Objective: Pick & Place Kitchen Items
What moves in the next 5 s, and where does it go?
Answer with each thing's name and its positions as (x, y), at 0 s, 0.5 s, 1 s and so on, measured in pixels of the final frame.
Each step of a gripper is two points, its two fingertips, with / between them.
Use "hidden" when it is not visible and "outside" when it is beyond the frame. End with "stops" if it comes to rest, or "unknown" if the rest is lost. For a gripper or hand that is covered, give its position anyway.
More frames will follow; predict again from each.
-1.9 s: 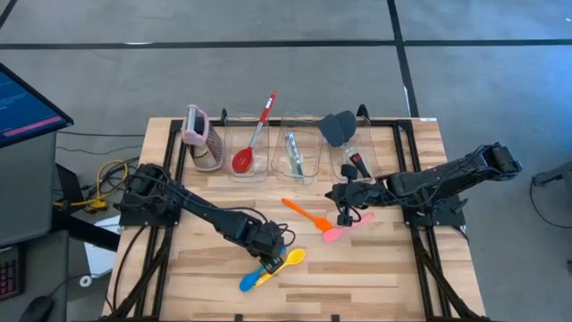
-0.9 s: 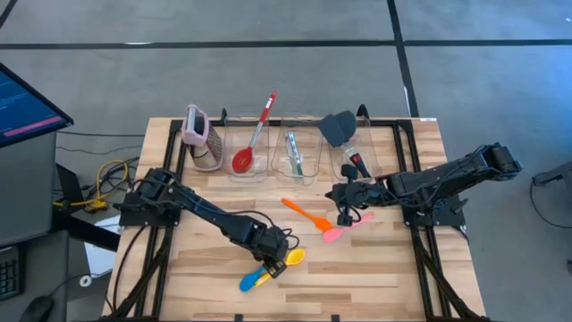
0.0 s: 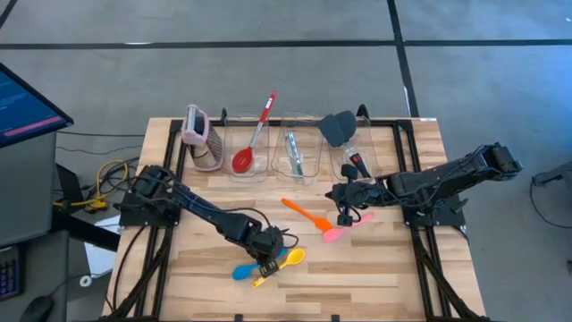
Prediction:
blue spoon: (256, 265) (256, 242) (263, 217) (277, 199) (287, 188) (292, 190) (297, 193) (302, 190) stops
robot's left gripper: (269, 256)/(270, 256) (269, 235)/(269, 235) (273, 208)/(273, 209) (285, 188)/(285, 189) (294, 182)/(294, 182) (295, 183)/(295, 183) (304, 188)/(304, 188) (306, 186)/(306, 186) (306, 186)/(306, 186) (306, 186)/(306, 186) (305, 179)/(306, 185)
robot's right gripper: (325, 196)/(325, 195) (324, 195)/(324, 195) (313, 213)/(313, 212) (309, 201)/(309, 201) (294, 196)/(294, 196) (293, 196)/(292, 190) (293, 203)/(291, 185) (293, 197)/(292, 187) stops

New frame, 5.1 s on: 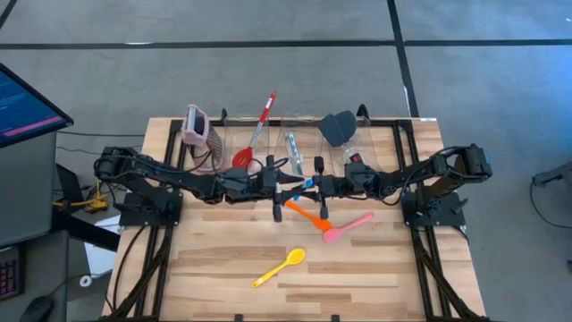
blue spoon: (302, 190) (302, 190) (301, 191) (300, 193) (299, 194) (295, 186) (276, 162) (255, 138) (246, 135) stops
robot's left gripper: (304, 178)/(306, 185) (304, 177)/(306, 186) (305, 181)/(306, 190) (305, 185)/(306, 193) (305, 188)/(306, 190) (305, 183)/(305, 185) (287, 156)/(287, 157) (259, 124)/(260, 125) (249, 119)/(250, 120) (248, 123)/(249, 124) (245, 121)/(249, 122)
robot's right gripper: (292, 193)/(292, 191) (292, 193)/(292, 191) (291, 196)/(291, 194) (290, 197)/(290, 196) (290, 197)/(290, 195) (293, 201)/(292, 190) (310, 200)/(309, 199) (315, 182)/(315, 182) stops

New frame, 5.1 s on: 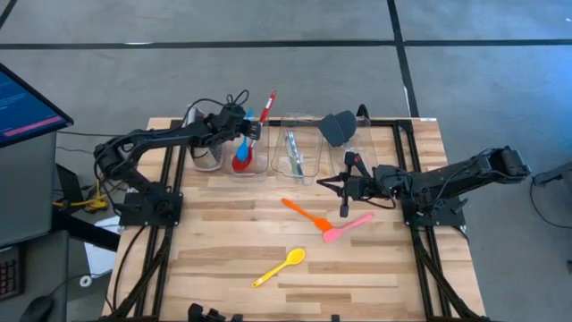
robot's left gripper: (245, 121)/(250, 122) (251, 116)/(258, 120) (280, 175)/(280, 176) (276, 219)/(276, 219) (270, 239)/(270, 240) (271, 239)/(271, 240) (271, 239)/(271, 239) (255, 231)/(255, 232) (241, 228)/(241, 228) (241, 228)/(241, 228) (240, 233)/(240, 233)
robot's right gripper: (317, 181)/(317, 181) (317, 181)/(317, 181) (317, 182)/(317, 182) (317, 182)/(317, 182) (317, 182)/(317, 182) (317, 182)/(317, 182) (317, 182)/(317, 182) (309, 200)/(309, 200) (289, 221)/(289, 221) (287, 259)/(287, 259) (282, 266)/(279, 260)

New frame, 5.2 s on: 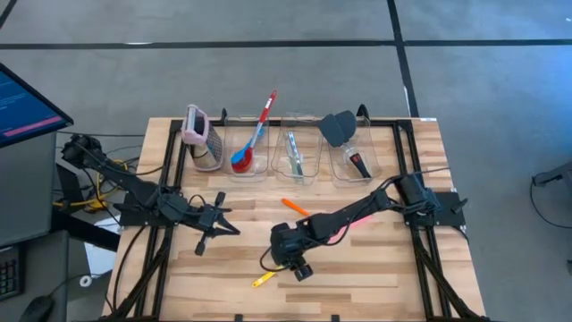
yellow spoon: (282, 266) (281, 265) (279, 260) (278, 254) (281, 254) (281, 250) (278, 243) (274, 230) (277, 214) (279, 208) (279, 206)
robot's left gripper: (240, 233)/(240, 233) (240, 233)/(240, 233) (240, 233)/(240, 233) (240, 233)/(240, 233) (240, 233)/(240, 233) (240, 233)/(240, 233) (240, 233)/(240, 233) (240, 233)/(240, 233) (240, 232)/(240, 232) (255, 210)/(255, 210) (262, 199)/(262, 199)
robot's right gripper: (284, 268)/(279, 258) (291, 267)/(286, 256) (285, 257)/(284, 254) (282, 251)/(282, 251) (283, 253)/(282, 250) (285, 247)/(285, 246) (285, 243)/(285, 242) (279, 227)/(279, 226) (278, 214)/(278, 213) (279, 210)/(279, 208) (282, 204)/(282, 203)

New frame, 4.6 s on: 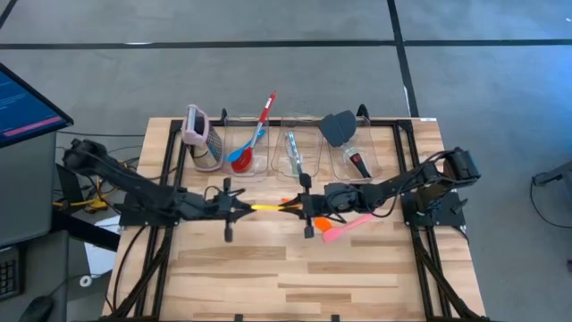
robot's left gripper: (258, 208)/(258, 208) (262, 198)/(262, 198) (262, 196)/(262, 197) (263, 196)/(263, 202) (264, 200)/(264, 209) (270, 191)/(270, 204) (276, 195)/(277, 207) (282, 198)/(282, 208) (275, 200)/(275, 206) stops

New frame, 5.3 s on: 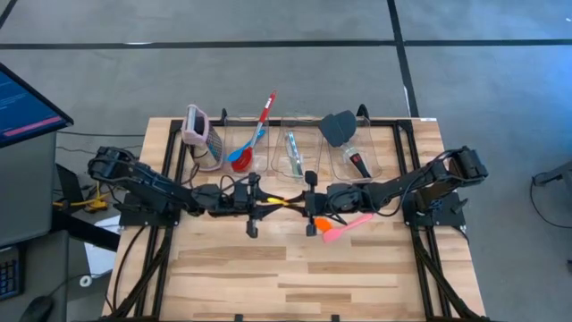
yellow spoon: (284, 203) (286, 203) (287, 202) (288, 202) (273, 176) (258, 147) (256, 139) (259, 141) stops
robot's left gripper: (284, 198)/(284, 202) (288, 197)/(288, 200) (288, 198)/(288, 198) (288, 198)/(288, 199) (279, 176)/(279, 177) (257, 130)/(257, 130) (257, 133)/(257, 134) (256, 135)/(259, 137) (255, 123)/(262, 128) (270, 147)/(272, 153) (274, 189)/(274, 192)
robot's right gripper: (283, 205)/(283, 204) (284, 206)/(284, 204) (283, 210)/(283, 202) (297, 212)/(297, 201) (303, 209)/(303, 208) stops

